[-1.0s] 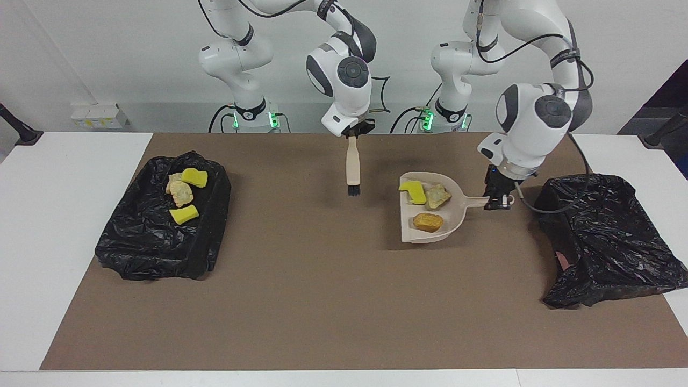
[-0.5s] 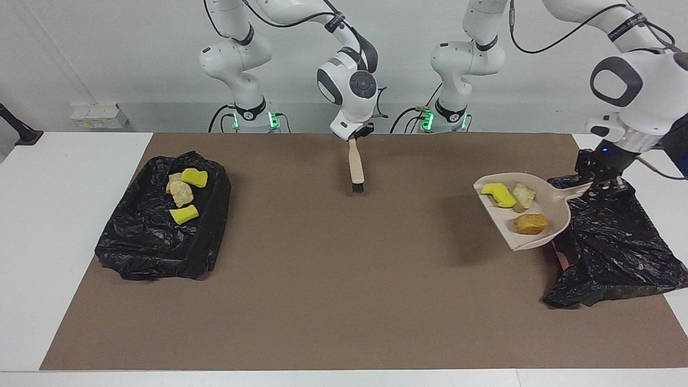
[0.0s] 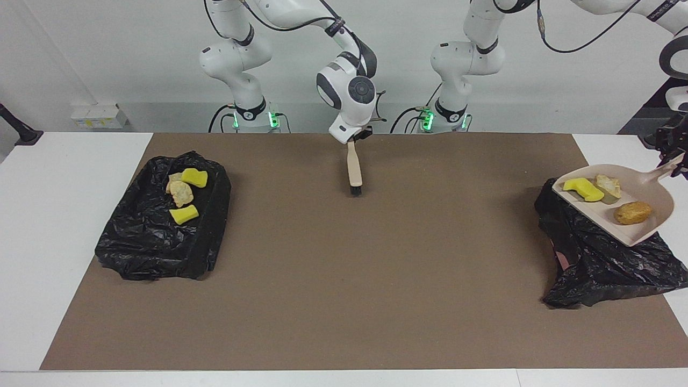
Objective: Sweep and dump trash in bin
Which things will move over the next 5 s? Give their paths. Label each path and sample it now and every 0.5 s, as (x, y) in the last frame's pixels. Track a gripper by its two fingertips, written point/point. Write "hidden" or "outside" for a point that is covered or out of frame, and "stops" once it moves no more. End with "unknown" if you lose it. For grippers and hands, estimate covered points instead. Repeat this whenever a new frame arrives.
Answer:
beige dustpan: (620, 201) (637, 202) (648, 200) (655, 192) (625, 201) (528, 245) (448, 271) (395, 271) (372, 269) stops
yellow sponge piece: (584, 188) (592, 190) (576, 204) stops
pale bread piece: (608, 186) (618, 188) (586, 188) (579, 190) hidden (578, 190) stops
golden brown bread roll: (633, 213) (645, 215) (602, 223) (592, 220) hidden (590, 219) stops
robot's left gripper: (666, 167)/(677, 174) outside outside outside (655, 175)/(666, 184) (543, 201)/(555, 207) (441, 220)/(452, 222) (379, 222)/(389, 221) (358, 221)/(369, 221) (368, 212)/(397, 210) (453, 180)/(490, 180)
robot's right gripper: (346, 142)/(353, 141) (343, 145)/(360, 144) (340, 160)/(366, 159) (301, 187)/(332, 188) (227, 186)/(263, 189) (178, 145)/(216, 148) (157, 128)/(194, 130) stops

